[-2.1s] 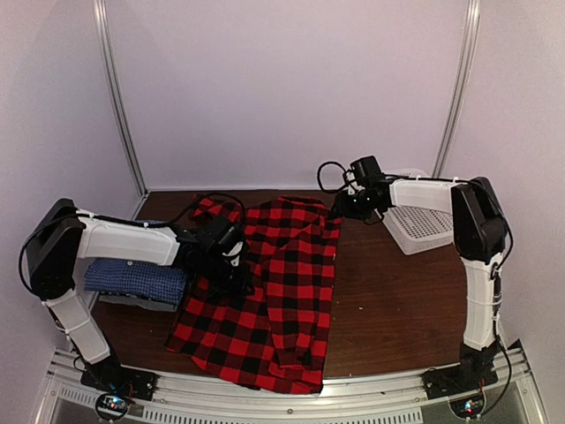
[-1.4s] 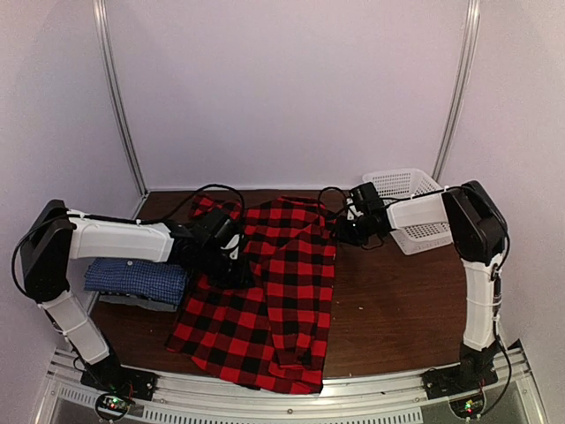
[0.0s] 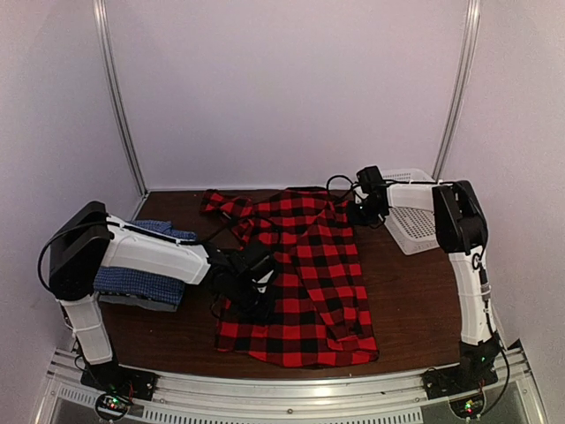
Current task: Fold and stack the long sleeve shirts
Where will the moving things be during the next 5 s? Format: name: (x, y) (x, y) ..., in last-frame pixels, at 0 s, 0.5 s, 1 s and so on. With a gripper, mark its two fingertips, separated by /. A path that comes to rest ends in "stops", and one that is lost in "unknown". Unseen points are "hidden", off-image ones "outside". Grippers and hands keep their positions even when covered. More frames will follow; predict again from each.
robot's left gripper: (266, 320)/(273, 320) (262, 296)/(273, 297) (222, 224)/(237, 222) (200, 212)/(215, 209) (202, 209)/(215, 204) (204, 212)/(216, 205) (212, 209)/(213, 208) (206, 187)/(206, 187) (214, 169)/(214, 169) (285, 222)/(285, 222) (276, 230)/(289, 231)
robot's right gripper: (349, 221)/(353, 221) (342, 216)/(359, 216) (334, 208)/(359, 207) (334, 216)/(361, 214) (336, 226)/(363, 223) (341, 231)/(369, 228) (341, 231)/(369, 228) (341, 232)/(369, 229) (340, 236)/(367, 232) (343, 233)/(371, 230) (342, 230)/(371, 228)

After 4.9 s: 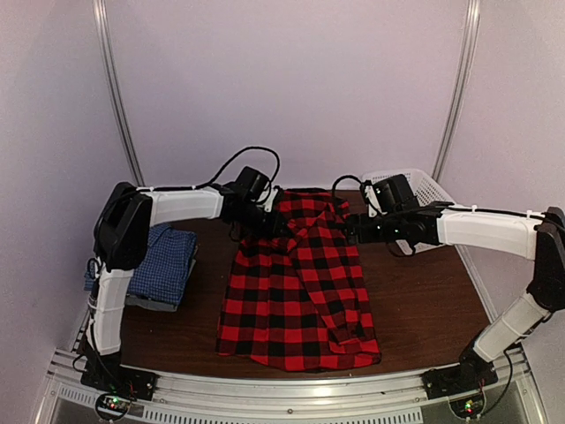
robot's left gripper: (277, 233)/(289, 234) (273, 214)/(286, 214) (262, 228)/(276, 228) (262, 233)/(276, 233) (272, 235)/(273, 234) (283, 216)/(283, 216) (319, 240)/(319, 240) (323, 266)/(323, 266) (322, 272)/(323, 272) stops
robot's right gripper: (342, 230)/(371, 228) (342, 231)/(370, 229) (342, 232)/(370, 229) (341, 234)/(369, 232) (339, 236)/(368, 233) (338, 234)/(366, 232) (345, 232)/(375, 232) (335, 247)/(360, 252) (333, 252)/(350, 260) (332, 258)/(346, 264) (330, 257)/(342, 261)

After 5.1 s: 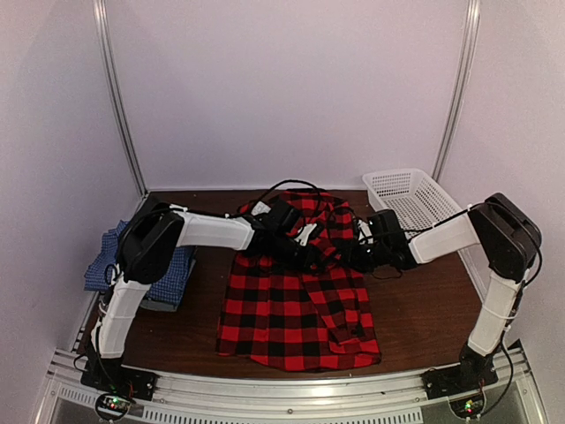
red and black plaid shirt: (298, 285) (298, 285) (298, 285) (298, 285) (298, 283) (297, 278) (298, 274) (298, 269) (299, 267) (309, 267) (317, 269)
robot's left gripper: (324, 271)/(324, 271) (323, 271)/(324, 271) (323, 270)/(323, 270) (295, 266)/(306, 266) (230, 289)/(244, 290) (206, 327)/(219, 327) (216, 341)/(226, 340) (220, 346)/(225, 345) (221, 336)/(221, 336) (254, 315)/(254, 315) (298, 321)/(298, 321)
robot's right gripper: (329, 257)/(340, 261) (328, 260)/(337, 264) (328, 259)/(330, 260) (325, 245)/(325, 245) (318, 211)/(318, 211) (308, 169)/(308, 170) (304, 145)/(304, 145) (304, 130)/(304, 130) (306, 121)/(306, 121) (327, 120)/(327, 120) (377, 127)/(378, 127)

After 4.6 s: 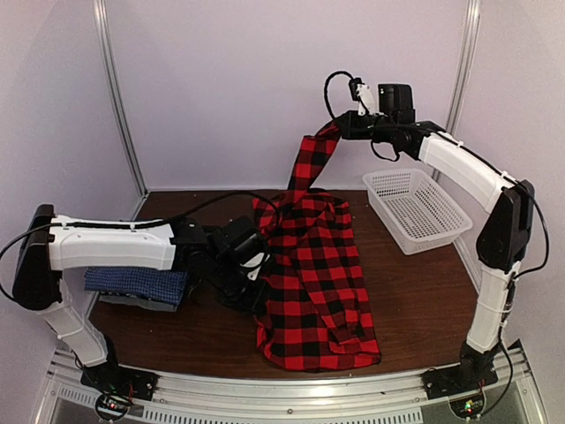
red and black plaid shirt: (313, 267) (318, 269) (322, 272) (321, 276) (319, 280) stops
robot's left gripper: (264, 313)/(264, 313) (300, 324)/(300, 324) (302, 335)/(303, 335) (293, 340)/(304, 346) (290, 315)/(301, 319) (281, 338)/(291, 340) (256, 301)/(267, 300) (251, 296)/(262, 294) (252, 297)/(263, 295) (252, 299)/(263, 297) (265, 295)/(276, 294)
robot's right gripper: (337, 122)/(337, 122) (382, 128)/(382, 128) (384, 137)/(384, 138) (377, 159)/(377, 159) (365, 181)/(365, 181) (341, 213)/(341, 213) (320, 268)/(320, 268) (298, 302)/(298, 301) (291, 315)/(291, 314) (282, 326)/(295, 313) (302, 274)/(316, 268)

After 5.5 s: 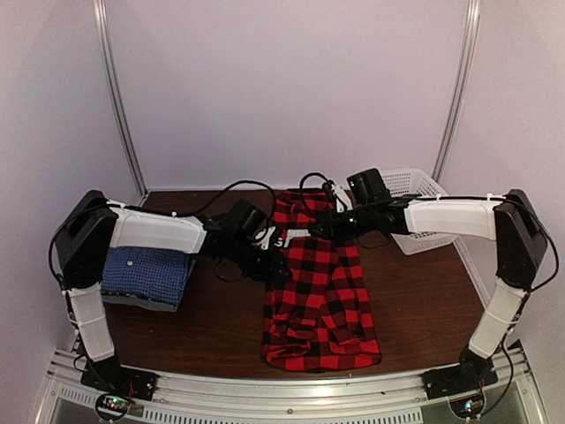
red and black plaid shirt: (318, 284) (318, 284) (318, 284) (318, 284) (318, 284) (318, 284) (318, 284) (306, 283) (287, 280) (280, 278) (280, 278)
robot's left gripper: (282, 278)/(291, 276) (282, 275)/(290, 273) (279, 280)/(287, 278) (275, 276)/(283, 274) (267, 255)/(276, 252) (265, 260)/(274, 258) (269, 264)/(275, 262) (267, 264)/(267, 264) (237, 257)/(240, 256) (227, 268)/(237, 266) (218, 315)/(227, 314)
robot's right gripper: (310, 230)/(320, 231) (305, 221)/(312, 224) (311, 220)/(317, 223) (317, 213)/(324, 216) (322, 247)/(329, 250) (328, 249)/(335, 252) (340, 235)/(348, 238) (345, 237)/(353, 239) (338, 255)/(347, 256) (328, 286)/(339, 287) (334, 317)/(347, 319)

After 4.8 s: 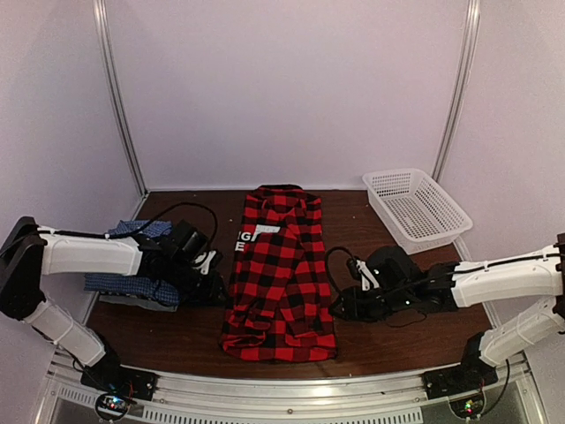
robot's left gripper: (222, 304)/(230, 303) (216, 343)/(228, 342) (219, 344)/(231, 344) (225, 345)/(231, 345) (227, 344)/(227, 344) (219, 358)/(220, 358) (216, 340)/(224, 339) (223, 345)/(227, 344) (229, 350)/(232, 350) (226, 357)/(230, 357) (225, 373)/(230, 373)
robot's right gripper: (329, 310)/(342, 312) (338, 326)/(351, 327) (341, 327)/(355, 327) (342, 326)/(356, 325) (341, 330)/(356, 329) (333, 335)/(349, 332) (331, 341)/(347, 337) (283, 307)/(297, 304) (224, 314)/(232, 312) (219, 321)/(226, 320) (217, 320)/(223, 319)

